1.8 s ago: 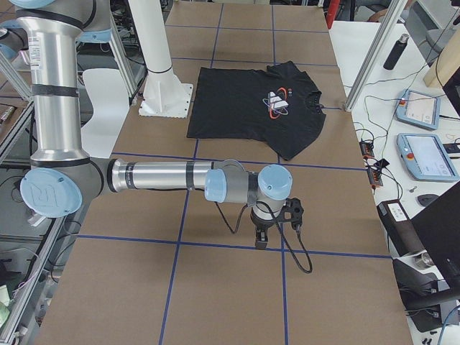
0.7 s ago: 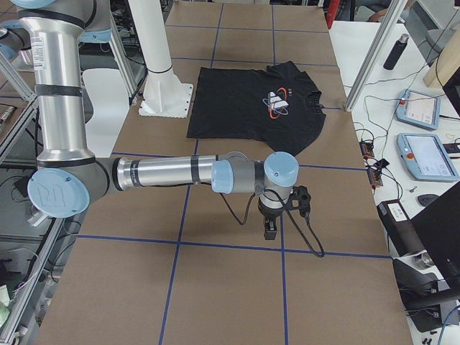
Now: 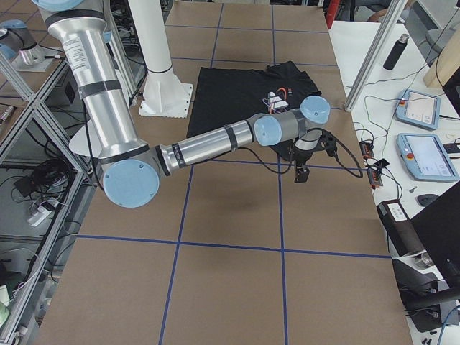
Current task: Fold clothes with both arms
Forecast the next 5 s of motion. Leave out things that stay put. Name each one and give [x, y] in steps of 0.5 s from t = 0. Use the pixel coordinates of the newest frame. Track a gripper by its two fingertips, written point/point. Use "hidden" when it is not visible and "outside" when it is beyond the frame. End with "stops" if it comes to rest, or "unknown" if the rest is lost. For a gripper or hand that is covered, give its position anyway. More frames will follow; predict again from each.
robot's left gripper: outside [290, 4]/[288, 9] [291, 14]/[290, 18] stops
robot's right gripper: [291, 162]/[296, 182] [298, 143]/[304, 160] [298, 147]/[302, 164] [289, 147]/[294, 163] [285, 148]/[290, 163] [284, 152]/[287, 162] [285, 157]/[286, 159] [289, 155]/[289, 155] [290, 140]/[290, 140] [286, 119]/[286, 119] [297, 107]/[297, 107]

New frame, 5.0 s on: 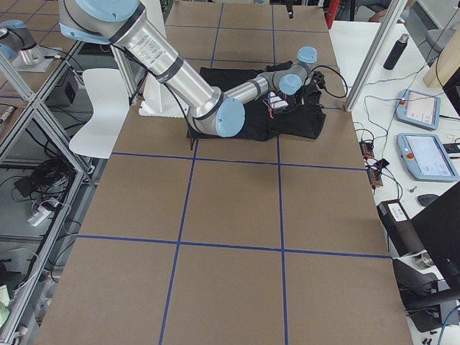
robot's left gripper: [291, 15]/[290, 19] [291, 15]/[290, 19] [291, 17]/[291, 21] [291, 32]/[292, 36] [294, 51]/[295, 56] [293, 56]/[294, 61] [292, 57]/[293, 62] [291, 60]/[291, 64] stops
robot's right gripper: [296, 106]/[296, 106] [300, 109]/[300, 109] [300, 96]/[301, 103] [302, 84]/[303, 98] stops

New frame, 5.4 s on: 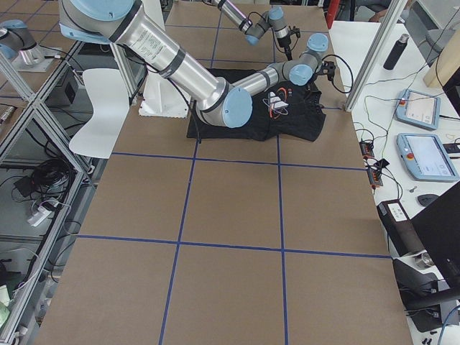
robot's left gripper: [291, 62]/[291, 65] [291, 63]/[291, 63] [293, 61]/[293, 61] [293, 58]/[293, 58] [288, 65]/[288, 65] [288, 81]/[288, 81] [296, 85]/[296, 86] [297, 86]/[297, 86] [297, 85]/[299, 86] [289, 75]/[294, 77] [272, 57]/[275, 59]
robot's right gripper: [305, 83]/[305, 98] [305, 83]/[305, 98] [304, 83]/[304, 98] [304, 84]/[304, 98] [304, 89]/[304, 104] [305, 94]/[304, 109] [306, 95]/[306, 110] [307, 95]/[306, 111] [306, 96]/[306, 111] [300, 96]/[299, 112] [278, 99]/[275, 116]

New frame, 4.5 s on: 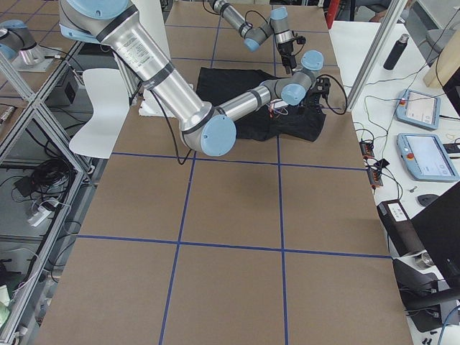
robot's left gripper: [288, 74]/[293, 76] [270, 55]/[273, 57] [254, 40]/[256, 41] [251, 35]/[252, 37] stops
robot's right gripper: [299, 96]/[298, 112] [275, 100]/[273, 116] [242, 105]/[239, 122] [212, 113]/[210, 128] [198, 123]/[196, 137] [193, 126]/[192, 138] [189, 128]/[188, 138] [188, 132]/[188, 141] [190, 133]/[189, 140] [190, 133]/[189, 141] [190, 136]/[190, 136]

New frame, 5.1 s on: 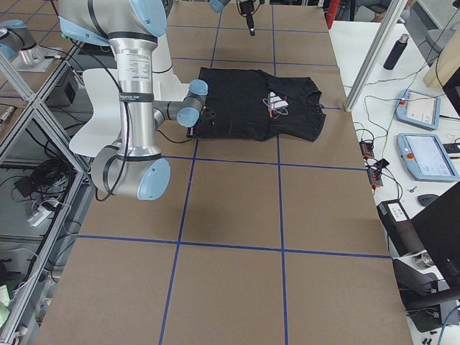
robot's left gripper: [252, 35]/[253, 36] [250, 35]/[251, 36] [236, 39]/[237, 40] [214, 55]/[217, 56] [203, 62]/[207, 64] [203, 64]/[206, 67] [202, 66]/[205, 68] stops
robot's right gripper: [190, 136]/[190, 136] [192, 130]/[192, 130] [195, 118]/[195, 119] [195, 110]/[195, 111] [196, 107]/[196, 108] stops

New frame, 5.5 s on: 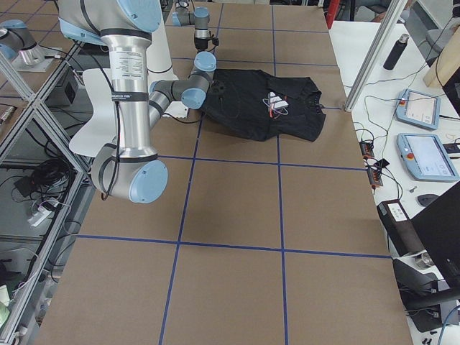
black printed T-shirt: [259, 103] [259, 103] [258, 102] [255, 102] [252, 102] [253, 103] [263, 105] [269, 106] [272, 106] stops
robot's left gripper: [201, 70]/[202, 71] [201, 70]/[201, 70] [200, 63]/[200, 63] [196, 58]/[196, 58] [192, 52]/[192, 52] [209, 43]/[209, 43] [236, 39]/[236, 39] [255, 50]/[255, 49] [262, 55]/[262, 55] [266, 58]/[267, 58] [271, 59]/[271, 59]
robot's right gripper: [197, 106]/[197, 106] [197, 106]/[197, 106] [191, 107]/[191, 107] [179, 112]/[179, 112] [182, 112]/[182, 112] [204, 110]/[204, 111] [236, 111]/[236, 112] [270, 111]/[270, 111] [285, 117]/[285, 117] [289, 126]/[289, 127] [293, 132]/[293, 133]

